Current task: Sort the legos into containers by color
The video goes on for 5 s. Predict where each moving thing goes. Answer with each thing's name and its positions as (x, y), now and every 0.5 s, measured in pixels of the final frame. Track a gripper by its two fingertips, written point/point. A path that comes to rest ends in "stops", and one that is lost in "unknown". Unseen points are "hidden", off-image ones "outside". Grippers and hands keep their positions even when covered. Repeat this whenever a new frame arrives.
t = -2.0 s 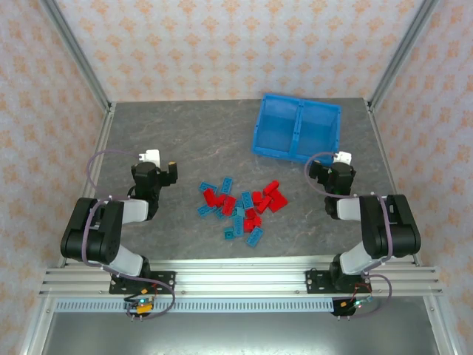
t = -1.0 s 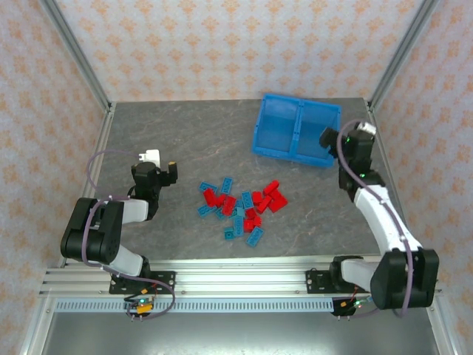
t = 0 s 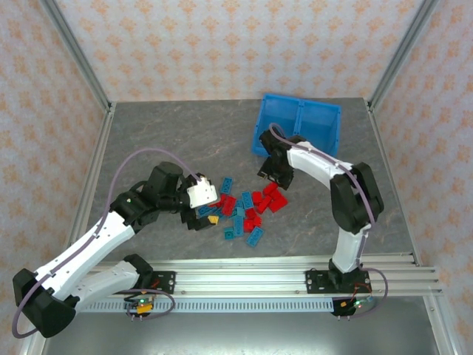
long red brick: (271, 187) (270, 187) hidden (316, 137) (308, 133) stops
robot's left gripper: (210, 186)/(217, 216) (211, 188)/(215, 218) (220, 153)/(235, 179) (218, 148)/(234, 175) (220, 153)/(234, 180) (208, 169)/(222, 196) (205, 173)/(219, 200) (205, 173)/(218, 201) (205, 173)/(218, 201) (208, 175)/(220, 202) (207, 177)/(219, 205)
robot's right gripper: (266, 177)/(280, 185) (268, 180)/(273, 182) (297, 129)/(302, 132) (317, 126)/(323, 129) (312, 123)/(322, 128) (267, 182)/(279, 187) (250, 185)/(263, 188) (253, 196)/(264, 196) (251, 195)/(259, 195) (257, 179)/(265, 180) (253, 182)/(264, 183)

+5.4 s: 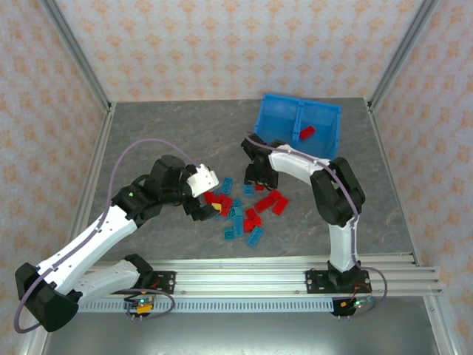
small red brick: (259, 186) (260, 184) (261, 184) (262, 184) (285, 166) (308, 148) (314, 144) hidden (315, 143) stops
long blue brick: (248, 188) (250, 183) (242, 178) (234, 173) (234, 173) (234, 173) (234, 173) hidden (233, 170) (233, 170) (255, 129)
robot's left gripper: (207, 177)/(219, 205) (207, 177)/(219, 205) (207, 178)/(219, 205) (207, 178)/(219, 205) (209, 176)/(221, 203) (210, 168)/(226, 192) (206, 165)/(229, 178) (214, 172)/(236, 179) (221, 171)/(234, 174) (230, 171)/(236, 172) (246, 138)/(254, 140)
robot's right gripper: (252, 183)/(268, 185) (255, 175)/(265, 178) (258, 178)/(271, 182) (260, 181)/(267, 183) (296, 142)/(303, 146) (312, 134)/(320, 140) (313, 128)/(325, 138) (267, 166)/(290, 176) (269, 182)/(291, 193) (272, 182)/(295, 195) (278, 176)/(301, 189)

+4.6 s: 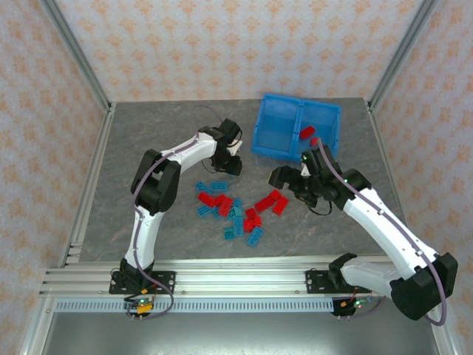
long blue brick: (234, 170) (261, 118) (269, 130) (277, 143) (279, 146) (279, 146) (279, 146) (279, 146) hidden (279, 146) (279, 146)
long red brick: (264, 204) (264, 204) (264, 204) (264, 204) (264, 204) (264, 204) (264, 205) (265, 200) (274, 172) (315, 139) (309, 146)
robot's left gripper: (230, 172)/(237, 173) (253, 128)/(260, 130) (268, 144)/(275, 144) (271, 141)/(282, 139) (256, 115)/(277, 116) (203, 158)/(224, 178) (190, 186)/(200, 217) (191, 185)/(201, 215) (199, 178)/(207, 211) (198, 170)/(210, 203) (190, 167)/(205, 198)
robot's right gripper: (273, 182)/(295, 194) (279, 175)/(301, 188) (281, 173)/(303, 187) (284, 172)/(306, 186) (285, 174)/(306, 189) (268, 192)/(285, 206) (253, 196)/(268, 210) (260, 206)/(265, 212) (266, 163)/(272, 169) (312, 130)/(317, 136) (307, 138)/(316, 147)

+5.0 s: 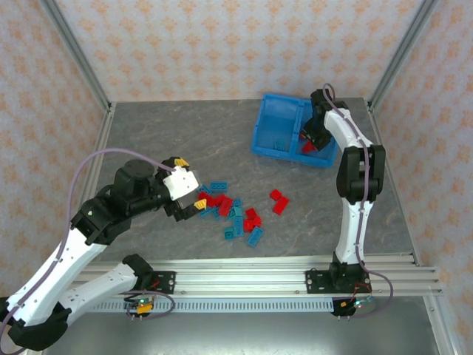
long red brick: (280, 206) (280, 206) (280, 206) (289, 187) (300, 165) (310, 142) hidden hidden hidden (307, 139) (307, 139)
robot's left gripper: (190, 167)/(205, 198) (192, 170)/(207, 201) (202, 171)/(213, 202) (206, 175)/(216, 205) (208, 169)/(219, 199) (197, 146)/(220, 168) (194, 145)/(220, 162) (191, 153)/(220, 157) (202, 173)/(228, 171) (209, 181)/(228, 180) (207, 186)/(224, 185)
robot's right gripper: (307, 138)/(316, 146) (302, 152)/(312, 162) (275, 201)/(290, 210) (275, 205)/(283, 209) (284, 186)/(291, 190) (311, 136)/(316, 140) (308, 130)/(317, 137) (309, 129)/(319, 138) (274, 166)/(289, 178) (281, 181)/(298, 194) (288, 187)/(306, 200)

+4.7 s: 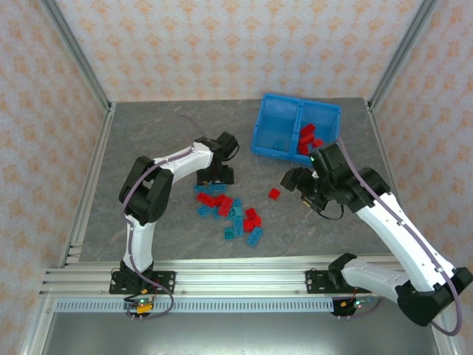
long blue brick: (217, 187) (219, 185) (221, 183) (222, 182) hidden hidden (279, 129) stops
long blue brick: (202, 189) (199, 194) (196, 198) (194, 201) (194, 201) hidden (194, 201) (194, 201) (195, 201) (197, 195) (217, 159)
long red brick: (206, 199) (206, 203) stops
robot's left gripper: (206, 184)/(226, 183) (208, 189)/(225, 189) (210, 196)/(226, 195) (234, 152)/(250, 151) (273, 133)/(286, 128) (276, 130)/(291, 118) (251, 112)/(275, 98) (176, 188)/(199, 171) (188, 207)/(204, 194) (194, 203)/(199, 199) (205, 154)/(209, 151)
robot's right gripper: (285, 184)/(302, 197) (290, 187)/(307, 200) (292, 192)/(310, 205) (285, 182)/(304, 195) (289, 173)/(308, 188) (289, 157)/(311, 168) (285, 160)/(308, 167) (272, 178)/(294, 176) (270, 181)/(292, 180) stops

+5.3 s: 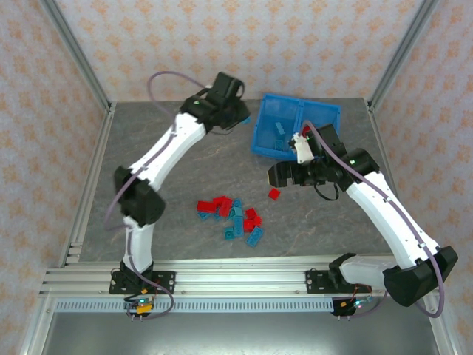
small red brick: (274, 194) (274, 194) (274, 194) (274, 194) (274, 194) (274, 194) hidden hidden hidden hidden (309, 148)
long blue brick: (243, 118) hidden (268, 129) stops
robot's left gripper: (239, 116)/(243, 113) (274, 126)/(279, 124) (269, 123)/(283, 118) (225, 108)/(254, 118) (210, 169)/(220, 201) (195, 189)/(203, 224) (195, 190)/(203, 226) (210, 171)/(221, 204) (199, 151)/(219, 178) (192, 157)/(213, 185) (195, 180)/(207, 213)
robot's right gripper: (272, 178)/(295, 176) (280, 173)/(305, 171) (281, 173)/(307, 171) (281, 179)/(306, 183) (272, 185)/(292, 199) (271, 194)/(283, 203) (280, 190)/(286, 194) (314, 142)/(320, 146) (310, 140)/(317, 145) (310, 135)/(322, 143) (261, 220)/(278, 227)

